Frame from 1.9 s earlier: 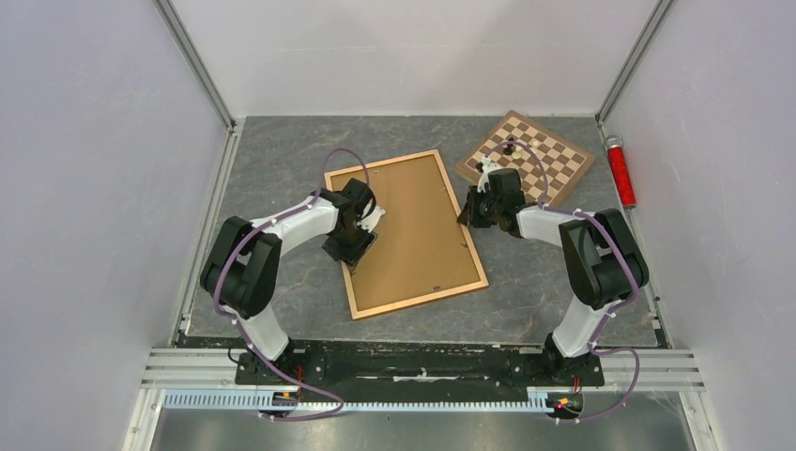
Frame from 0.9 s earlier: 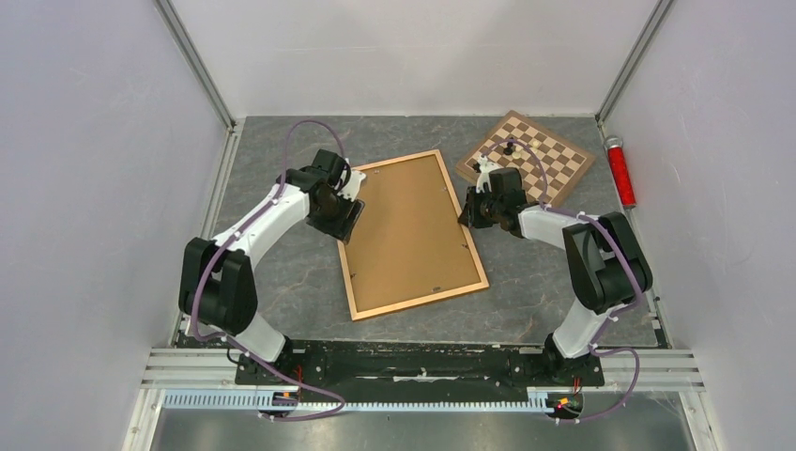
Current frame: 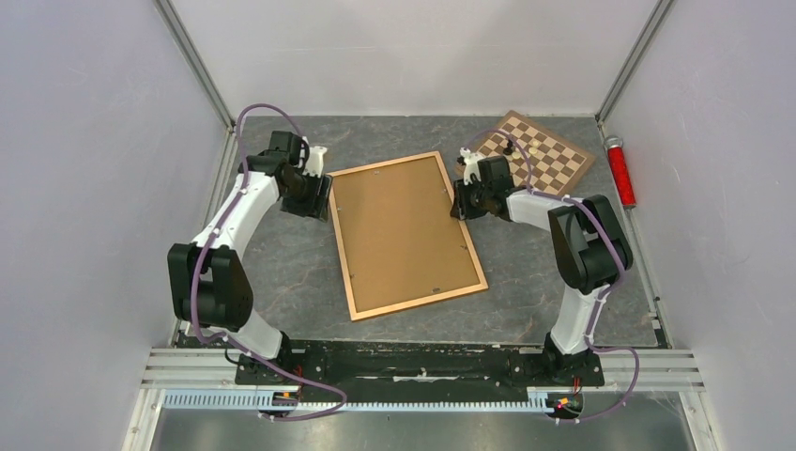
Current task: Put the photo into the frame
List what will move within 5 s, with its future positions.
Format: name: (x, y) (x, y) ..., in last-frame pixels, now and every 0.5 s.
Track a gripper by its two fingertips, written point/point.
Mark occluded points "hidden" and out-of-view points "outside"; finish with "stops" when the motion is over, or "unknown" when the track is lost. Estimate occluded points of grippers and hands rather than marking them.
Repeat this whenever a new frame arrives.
wooden picture frame with landscape photo: (402, 230) (405, 232) (416, 242) (418, 253) (419, 260) stops
robot's left gripper: (307, 215)/(326, 219) (303, 215)/(322, 218) (305, 206)/(326, 211) (325, 212)/(346, 220) (326, 235)/(345, 246) (329, 235)/(346, 246) (331, 234)/(347, 245) (336, 239)/(345, 245) stops
robot's right gripper: (452, 213)/(459, 211) (451, 200)/(452, 199) (442, 193)/(442, 192) (430, 206)/(430, 205) (430, 206)/(430, 205) (430, 206)/(430, 205) (430, 206)/(431, 205) (430, 206)/(431, 205) (430, 206)/(431, 205) (431, 207)/(432, 203) (449, 193)/(462, 179)

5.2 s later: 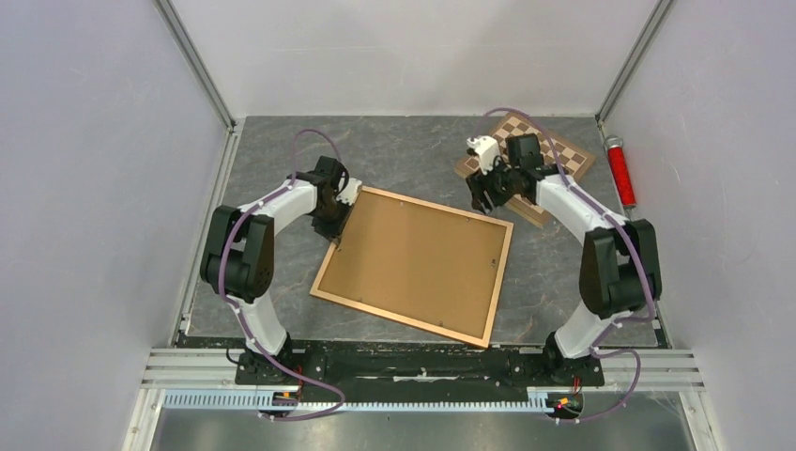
wooden picture frame with landscape photo: (418, 260) (404, 258) (399, 257) (401, 251) (403, 250) (403, 250) (404, 253) (405, 259) stops
robot's left gripper: (334, 240)/(337, 242) (323, 240)/(326, 240) (318, 244)/(321, 244) (320, 249)/(324, 250) stops
robot's right gripper: (473, 205)/(489, 192) (489, 241)/(504, 232) (486, 235)/(489, 234) (476, 214)/(490, 207) (473, 232)/(487, 225) (473, 232)/(486, 226) (478, 229)/(485, 226) (478, 231)/(485, 226) (475, 237)/(484, 227) stops

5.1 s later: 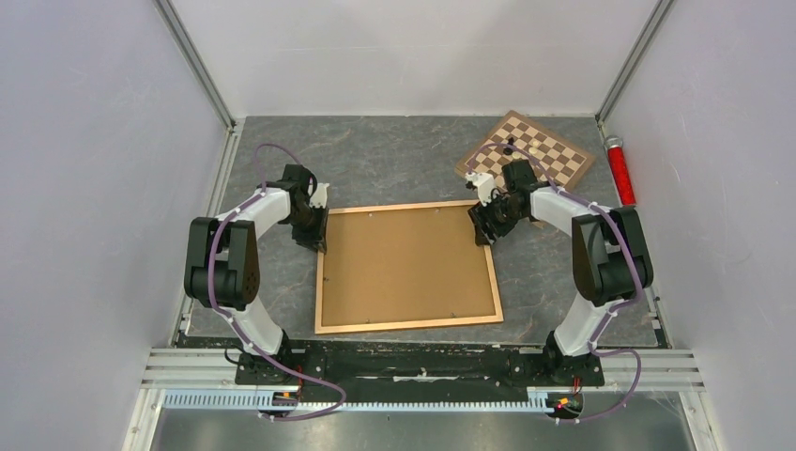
robot's left gripper: (320, 250)/(325, 250) (320, 250)/(325, 250) (320, 250)/(325, 250) (321, 248)/(326, 248) (322, 247)/(326, 247) (322, 247)/(326, 247) (322, 247)/(326, 247) (322, 247)/(326, 247) (322, 247)/(326, 247) (322, 243)/(326, 243) (315, 230)/(334, 231)

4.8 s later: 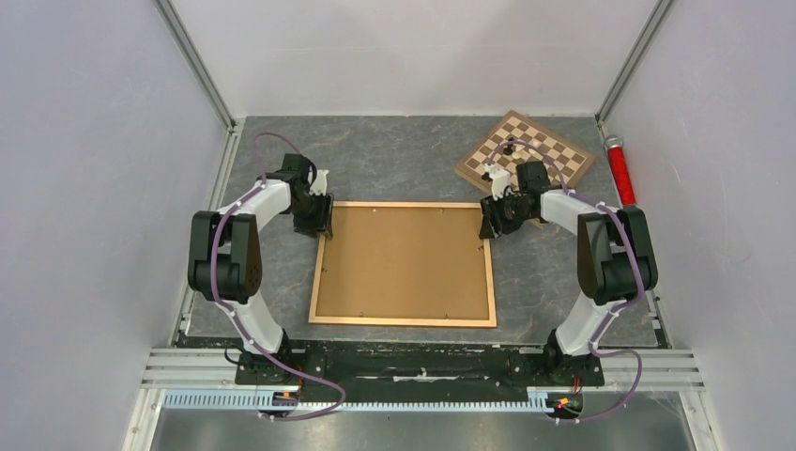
wooden picture frame with landscape photo: (404, 263) (396, 260) (389, 246) (388, 231) (388, 228) stops
robot's left gripper: (317, 236)/(331, 236) (311, 219)/(331, 221) (326, 226)/(344, 235) (370, 249)/(384, 264) (396, 265)/(405, 281) (401, 275)/(406, 285) (405, 281)/(405, 282) (403, 283)/(403, 283) (409, 273)/(409, 273) (405, 274)/(405, 274) (398, 275)/(398, 275)
robot's right gripper: (481, 236)/(490, 231) (470, 222)/(475, 220) (447, 191)/(451, 191) (440, 170)/(444, 170) (444, 164)/(462, 164) (486, 169)/(504, 170) (495, 188)/(514, 186) (498, 221)/(516, 203) (490, 253)/(500, 223) (474, 264)/(477, 236) (474, 251)/(475, 239)

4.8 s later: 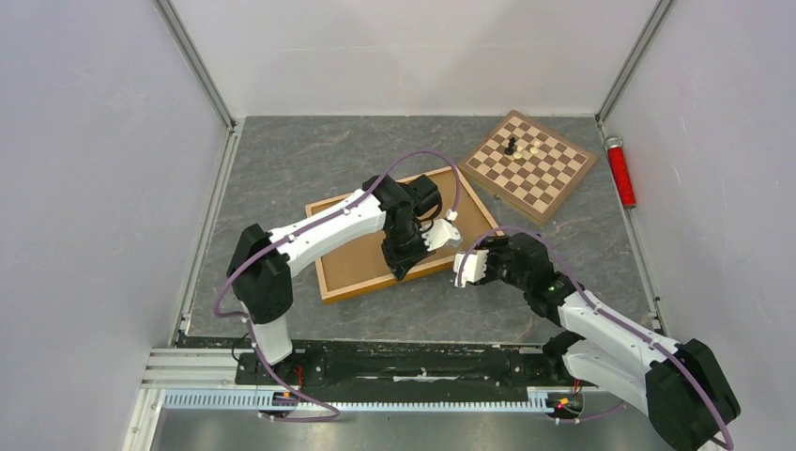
wooden picture frame with landscape photo: (396, 230) (392, 224) (387, 202) (387, 188) (388, 171) (391, 155) stops
robot's left gripper: (401, 277)/(401, 277) (389, 248)/(396, 268) (347, 183)/(365, 221) (325, 162)/(348, 198) (318, 151)/(345, 186) (312, 152)/(342, 183) (314, 153)/(344, 184) (316, 152)/(345, 182) (343, 124)/(362, 161) (364, 121)/(371, 157) (363, 139)/(363, 146)
robot's right gripper: (476, 256)/(478, 238) (467, 242)/(469, 229) (444, 212)/(445, 200) (437, 207)/(440, 197) (433, 196)/(437, 187) (434, 170)/(439, 164) (428, 160)/(434, 154) (427, 158)/(433, 151) (431, 168)/(437, 161) (436, 175)/(441, 167) (441, 172)/(446, 163)

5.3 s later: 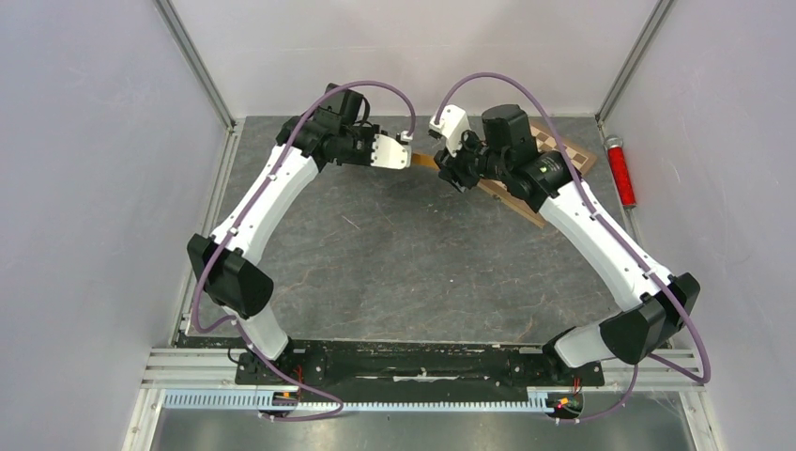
wooden picture frame with landscape photo: (394, 154) (394, 157) (394, 162) (394, 165) (399, 150) (409, 149) (423, 147) (438, 149) (448, 156) (451, 169) (426, 207)
robot's left gripper: (363, 144)/(362, 152) (360, 150)/(359, 158) (358, 154)/(357, 162) (353, 157)/(353, 165) (329, 100)/(338, 133) (303, 84)/(322, 118) (309, 97)/(327, 131) (315, 119)/(333, 152) (319, 129)/(335, 161) (323, 135)/(340, 166) (328, 152)/(344, 183)
robot's right gripper: (439, 174)/(447, 160) (429, 182)/(439, 158) (442, 186)/(451, 163) (445, 178)/(449, 167) (448, 168)/(453, 159) (447, 159)/(453, 153) (467, 145)/(473, 141) (496, 140)/(502, 137) (509, 143)/(515, 141) (516, 178)/(522, 177) (485, 245)/(489, 245)

